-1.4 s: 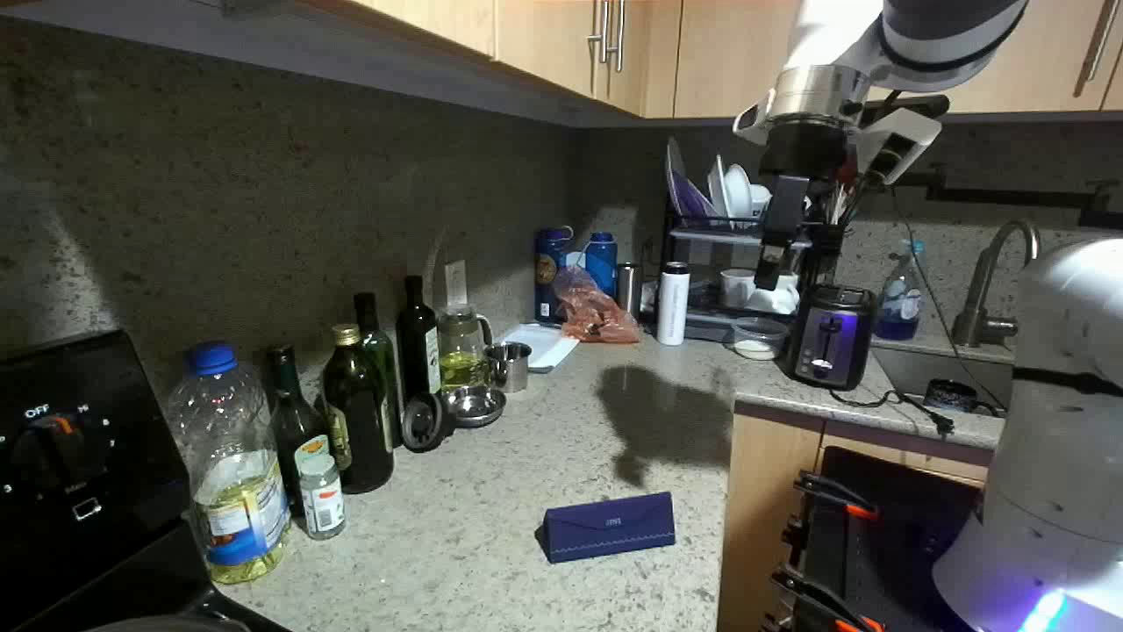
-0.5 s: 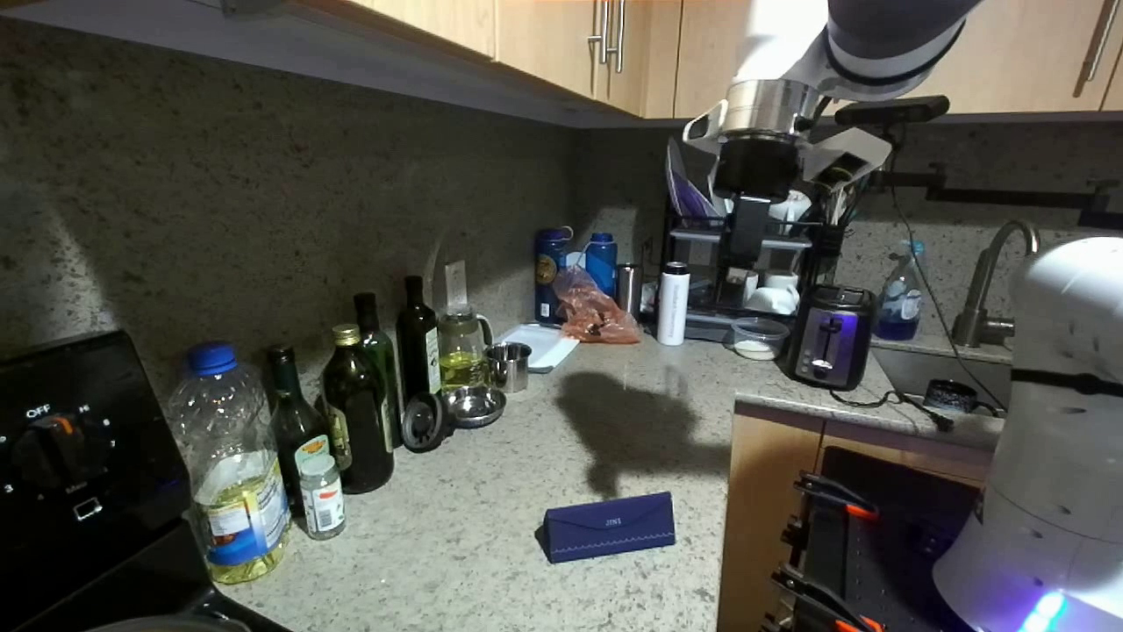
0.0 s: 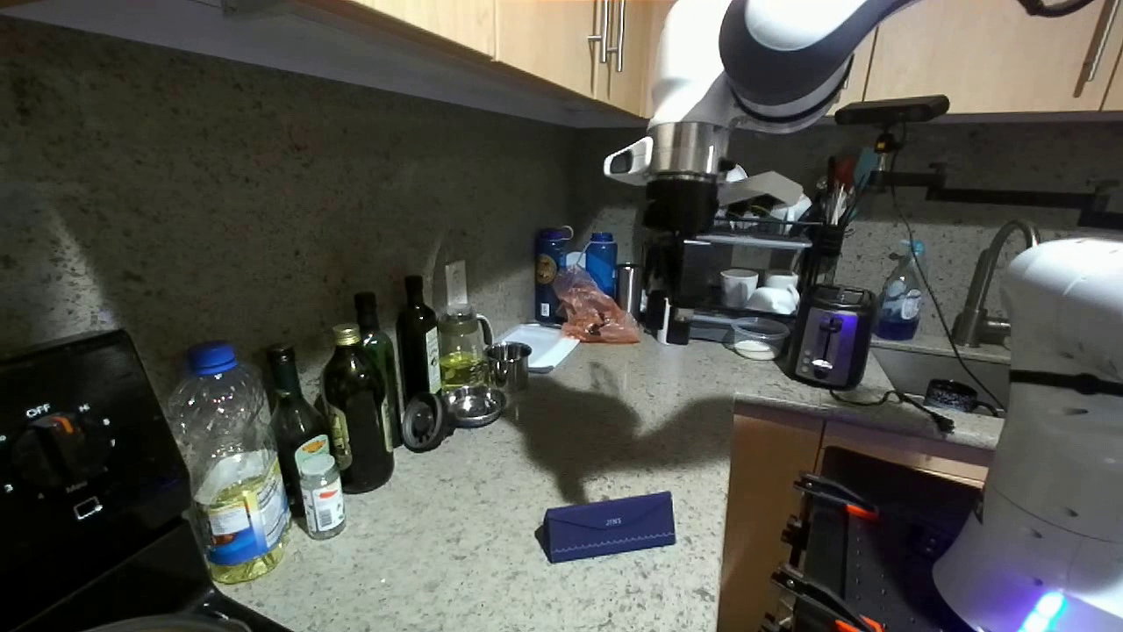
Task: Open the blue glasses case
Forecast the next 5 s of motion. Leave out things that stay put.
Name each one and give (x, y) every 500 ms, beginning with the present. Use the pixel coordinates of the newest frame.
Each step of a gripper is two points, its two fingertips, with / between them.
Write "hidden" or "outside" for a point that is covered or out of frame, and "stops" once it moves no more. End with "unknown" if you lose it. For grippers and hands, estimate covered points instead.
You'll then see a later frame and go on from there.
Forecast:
gripper: (652, 329)/(674, 342) (597, 349)/(622, 369) (581, 355)/(605, 378) (577, 389)/(604, 416) (575, 454)/(603, 493) (576, 489)/(601, 534) (568, 501)/(583, 538) (560, 508)/(562, 519) (554, 501)/(553, 508) stops

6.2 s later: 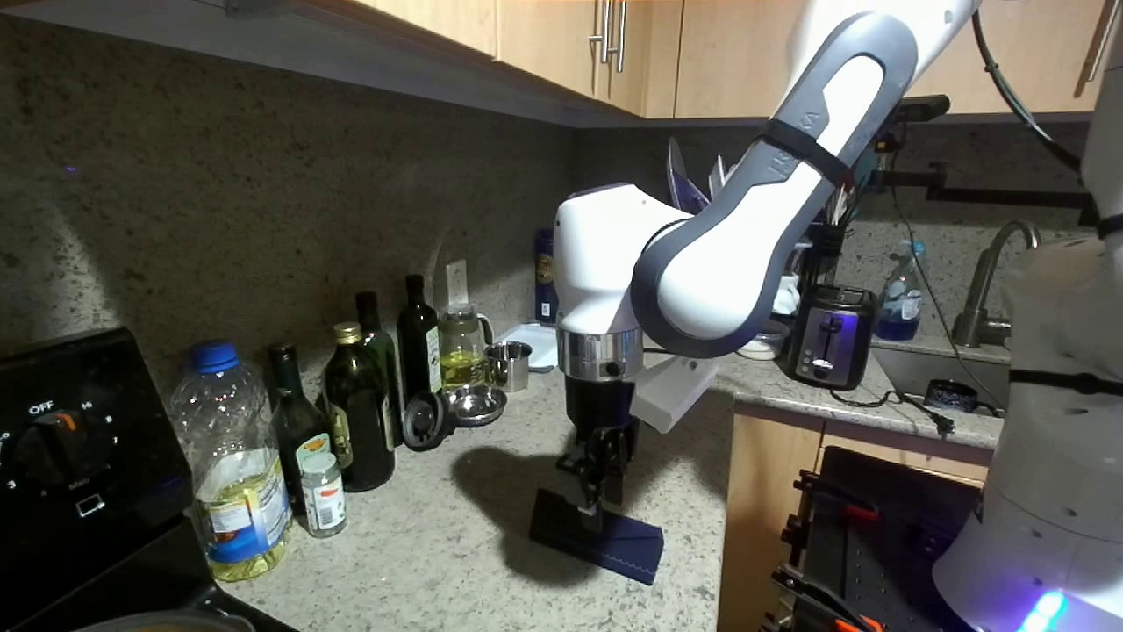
blue glasses case: (597, 537) (597, 537) (597, 537) (597, 537) (598, 535) (596, 535) (586, 539) (577, 543) stops
gripper: (612, 501)/(591, 525) (630, 499)/(610, 525) (634, 496)/(615, 521) (635, 503)/(617, 527) (626, 522)/(624, 524) (626, 522)/(625, 524) (617, 524)/(616, 525) (607, 531)/(607, 532) (609, 533)/(609, 533) stops

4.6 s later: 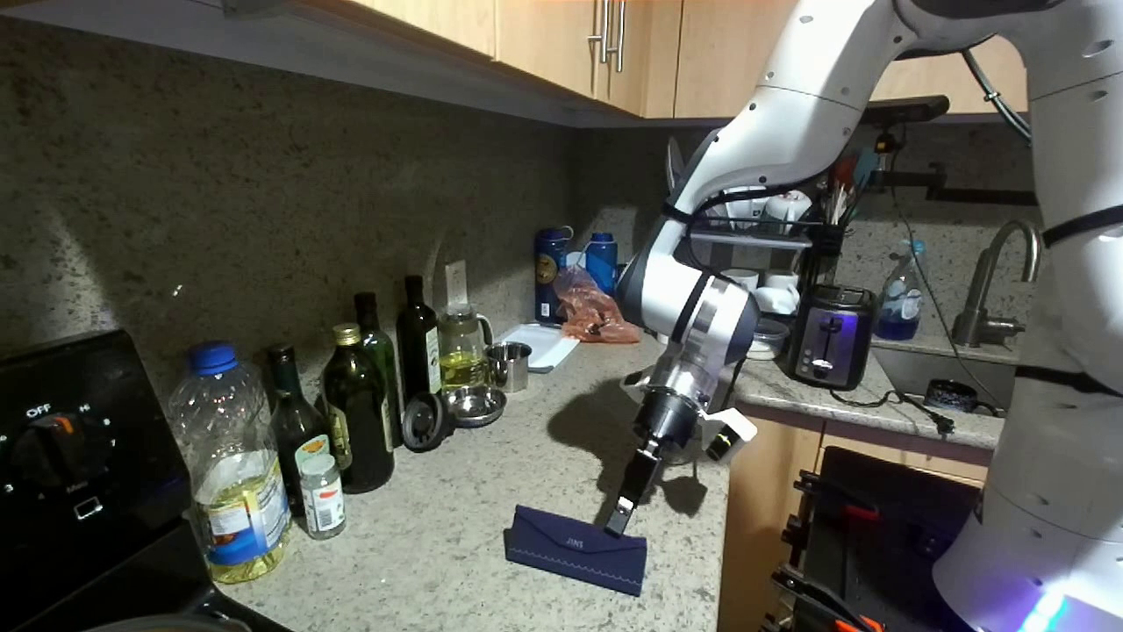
gripper: (616, 533)/(616, 533) (615, 531)/(615, 531) (616, 522)/(616, 522) (611, 507)/(611, 507) (605, 486)/(605, 486) (600, 478)/(600, 479) (589, 504)/(589, 513) (592, 514)/(589, 535) (588, 509)/(586, 516) (579, 516)/(579, 517) (578, 524)/(577, 525)

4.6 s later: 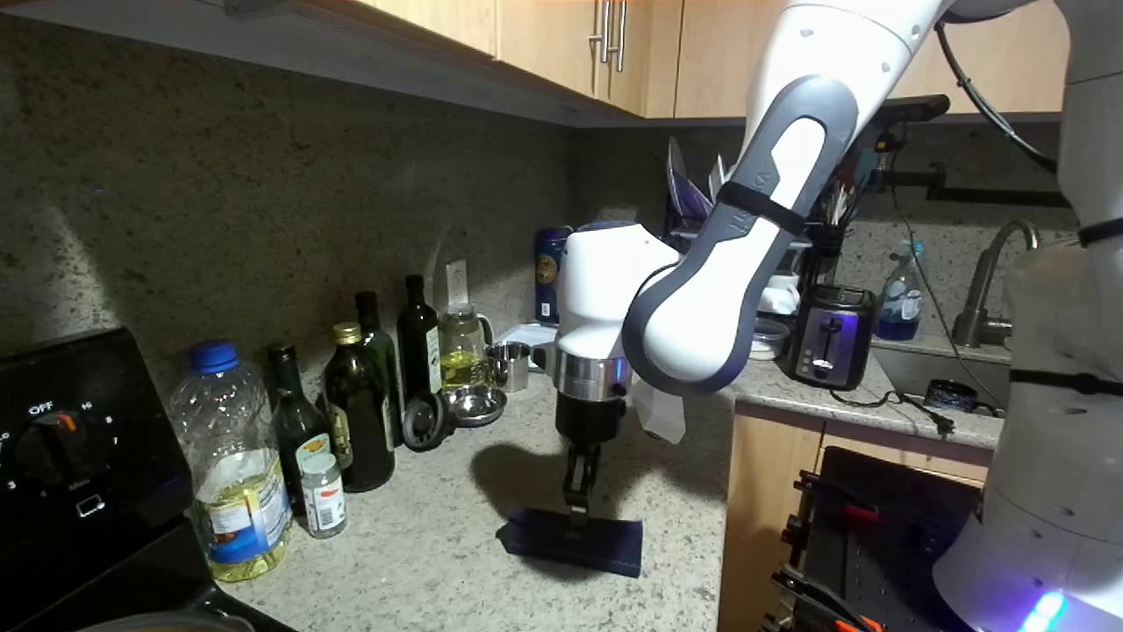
blue glasses case: (572, 542) (572, 544) (579, 509) (588, 509) (597, 509) (593, 518) (589, 527) (586, 533) (586, 532) (586, 531) (594, 524)
gripper: (578, 518)/(578, 520) (578, 521)/(578, 523) (583, 490)/(583, 491) (601, 483)/(600, 485) (596, 503)/(595, 505) (591, 529)/(590, 531) (588, 546)/(587, 548) (575, 549)/(574, 551) (572, 541)/(572, 543) (577, 511)/(576, 512) (594, 477)/(593, 479)

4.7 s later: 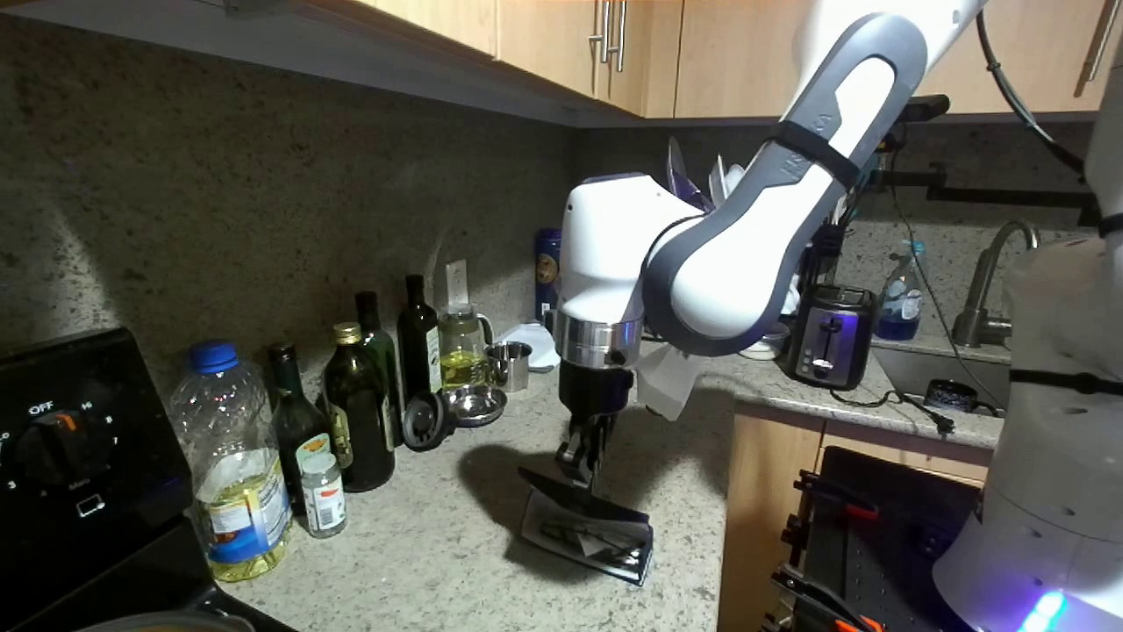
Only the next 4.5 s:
blue glasses case: (586, 530) (600, 518) (615, 506) (628, 497) (634, 500) (641, 503) stops
gripper: (583, 496)/(582, 497) (605, 465)/(604, 466) (623, 449)/(622, 450) (642, 455)/(641, 456) (656, 470)/(655, 471) (664, 472)/(663, 473) (678, 472)/(670, 479) (698, 450)/(676, 474) (688, 429)/(660, 457) (658, 420)/(631, 447)

